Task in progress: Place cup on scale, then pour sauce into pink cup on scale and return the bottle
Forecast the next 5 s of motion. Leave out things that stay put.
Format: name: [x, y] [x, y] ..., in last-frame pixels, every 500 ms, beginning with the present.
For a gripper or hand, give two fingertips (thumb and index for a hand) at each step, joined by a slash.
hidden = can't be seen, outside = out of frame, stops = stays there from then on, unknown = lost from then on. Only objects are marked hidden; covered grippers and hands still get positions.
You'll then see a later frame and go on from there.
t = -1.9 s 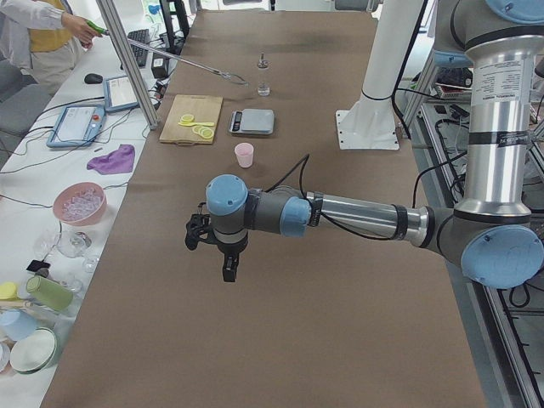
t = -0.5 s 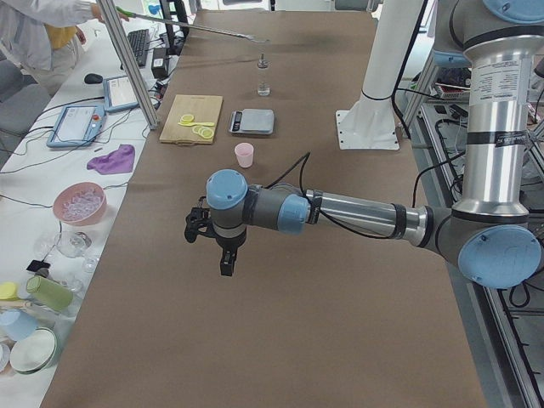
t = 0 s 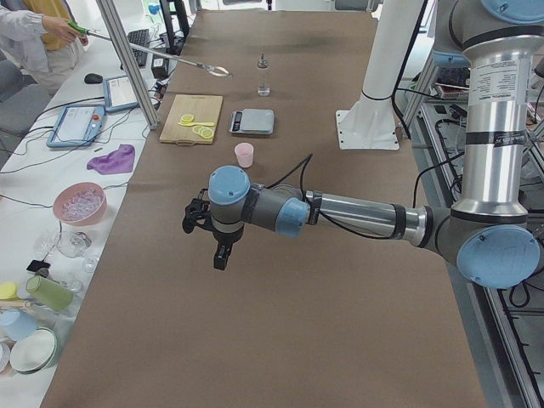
pink plastic cup: [244, 155] [244, 155] [244, 155] [244, 155] [244, 155] [244, 155] [244, 155] [244, 155] [244, 155] [244, 149] [243, 127]
reacher stick with green handle: [150, 49] [101, 52] [57, 56] [72, 83] [86, 109] [92, 119] stops
hand on the left: [78, 29]/[84, 37] [41, 32]/[45, 40] [8, 36]/[10, 44] [13, 53]/[14, 61] [18, 69]/[17, 79] [17, 76]/[17, 85] [12, 87]/[13, 95] [6, 105]/[10, 111] [10, 107]/[14, 113] [19, 100]/[22, 108] [27, 96]/[29, 103]
hand on the right: [82, 39]/[87, 44] [82, 40]/[87, 46] [82, 41]/[87, 47] [82, 43]/[87, 49] [81, 44]/[86, 50] [77, 45]/[82, 51] [67, 52]/[73, 58] [53, 67]/[60, 72] [53, 68]/[61, 72] [59, 62]/[67, 66] [61, 58]/[68, 63]
robot's left gripper: [223, 264]/[232, 237] [224, 256]/[235, 229] [225, 253]/[236, 226] [225, 209]/[233, 186] [239, 170]/[245, 153] [244, 163]/[248, 149] [243, 165]/[247, 153] [241, 163]/[245, 152] [241, 162]/[243, 155] [242, 158]/[242, 158] [238, 137]/[238, 137]
robot's right gripper: [270, 11]/[269, 4] [268, 12]/[266, 5] [267, 12]/[265, 5] [267, 15]/[263, 9] [267, 17]/[263, 12] [268, 18]/[264, 13] [268, 19]/[265, 14] [269, 19]/[265, 14] [269, 19]/[265, 15] [269, 19]/[265, 15] [266, 25]/[262, 20]

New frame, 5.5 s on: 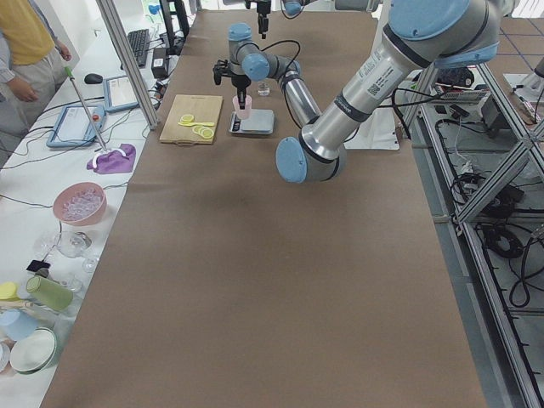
hand on the left: [35, 92]/[37, 99] [34, 92]/[36, 100] [32, 93]/[35, 101] [32, 93]/[34, 101] [29, 93]/[32, 102] [26, 93]/[29, 102] [23, 94]/[26, 103] [25, 94]/[28, 103] stops
robot's left gripper: [243, 109]/[243, 109] [252, 111]/[252, 111] [250, 113]/[250, 113] [253, 112]/[253, 112] [254, 113]/[254, 112] [253, 110]/[254, 96] [250, 110]/[251, 92] [242, 110]/[243, 92] [232, 130]/[235, 113] [224, 169]/[228, 150] [227, 194]/[229, 174]
robot's right gripper: [264, 40]/[261, 35] [266, 51]/[263, 46] [266, 53]/[263, 49] [267, 54]/[264, 49] [267, 55]/[264, 50] [266, 56]/[263, 51] [269, 64]/[263, 59] [275, 61]/[266, 57] [274, 64]/[264, 61] [269, 67]/[257, 64] [269, 70]/[256, 67]

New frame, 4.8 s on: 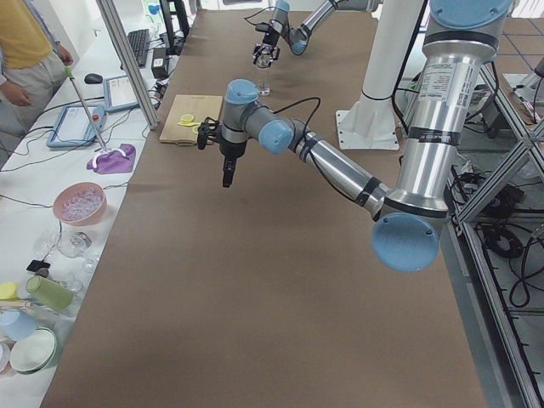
clear glass sauce bottle: [264, 76] [264, 76] [264, 76] [264, 77] [265, 77] [265, 78] [265, 80] [264, 80] [263, 79] [256, 77] [248, 75]
hand on the left: [28, 94]/[31, 104] [27, 94]/[30, 104] [26, 94]/[29, 104] [23, 96]/[26, 105] stops
robot's right gripper: [267, 68]/[254, 65] [273, 76]/[258, 73] [274, 80]/[259, 78] [273, 83]/[258, 79] [272, 86]/[259, 81] [272, 88]/[261, 85] [270, 90]/[260, 87] [269, 90]/[259, 87] [266, 88]/[256, 85] [255, 85]/[245, 82] [252, 85]/[242, 80]

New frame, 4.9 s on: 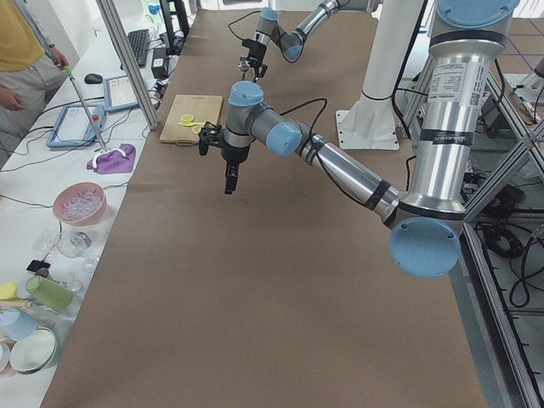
robot's left gripper: [228, 193]/[229, 173] [226, 199]/[228, 179] [227, 213]/[231, 193] [225, 224]/[231, 204] [219, 243]/[229, 221] [220, 251]/[232, 228] [222, 254]/[234, 231] stops
robot's right gripper: [253, 85]/[242, 81] [255, 81]/[244, 76] [261, 82]/[250, 77] [266, 79]/[255, 74] [264, 79]/[253, 74] [261, 80]/[250, 74] [259, 81]/[248, 75] [256, 78]/[245, 71] [255, 73]/[244, 66] [256, 70]/[244, 63] [256, 69]/[245, 62]

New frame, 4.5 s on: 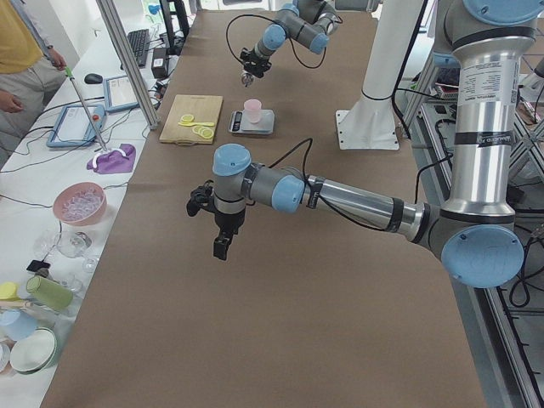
robot's left gripper: [222, 258]/[234, 235] [222, 257]/[234, 234] [223, 257]/[234, 234] [223, 258]/[234, 234] [223, 258]/[235, 234] [226, 256]/[237, 232] [226, 255]/[237, 231] [226, 254]/[237, 230] [226, 252]/[237, 228] [225, 249]/[236, 226] [225, 247]/[236, 224]

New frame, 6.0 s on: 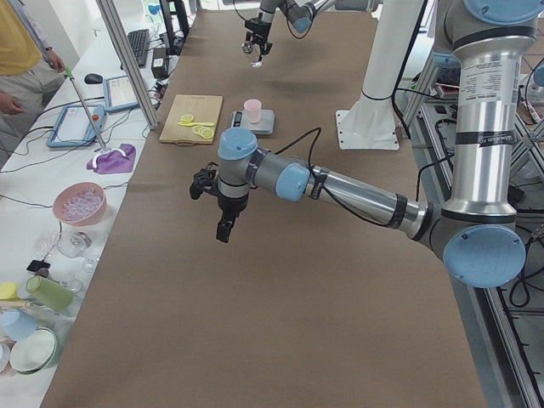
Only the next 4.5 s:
clear glass sauce bottle: [252, 53] [252, 48] [252, 42] [254, 42] [257, 45] [260, 49] [262, 50] [263, 51] [265, 51] [268, 52]
robot's right gripper: [259, 61]/[250, 56] [255, 59]/[248, 55] [255, 49]/[248, 46] [258, 48]/[250, 44] [262, 55]/[254, 52] [265, 58]/[256, 55] [266, 59]/[258, 56] [268, 59]/[259, 57] [271, 57]/[261, 55] [275, 55]/[263, 52]

